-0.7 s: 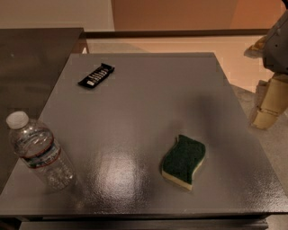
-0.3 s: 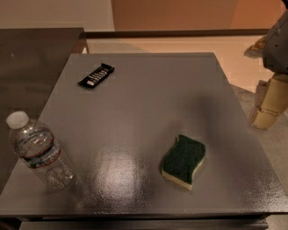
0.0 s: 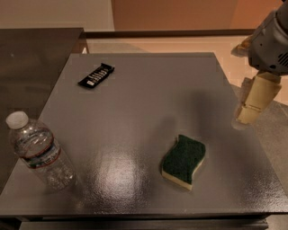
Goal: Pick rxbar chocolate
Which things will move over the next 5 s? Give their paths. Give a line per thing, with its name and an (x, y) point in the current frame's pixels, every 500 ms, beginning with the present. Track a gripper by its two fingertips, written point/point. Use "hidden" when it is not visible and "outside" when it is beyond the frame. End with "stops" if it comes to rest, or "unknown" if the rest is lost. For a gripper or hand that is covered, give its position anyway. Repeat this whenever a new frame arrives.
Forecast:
robot gripper: (238, 127)/(233, 53) (204, 113)/(205, 47) (173, 102)/(181, 43) (147, 94)/(160, 42) (130, 90)/(146, 45) (118, 90)/(135, 48) (109, 89)/(126, 50) (101, 88)/(118, 53) (95, 89)/(112, 55) (93, 89)/(108, 59) (95, 83)/(104, 64)

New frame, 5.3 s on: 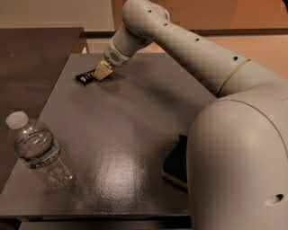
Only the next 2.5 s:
black chocolate rxbar: (93, 75) (90, 77) (91, 77) (96, 65) (100, 54) (103, 46)
robot gripper: (97, 78)/(102, 68) (100, 71)/(102, 67) (101, 68)/(102, 64) (101, 53)/(102, 49) (102, 37)/(103, 33) (103, 27)/(103, 23)

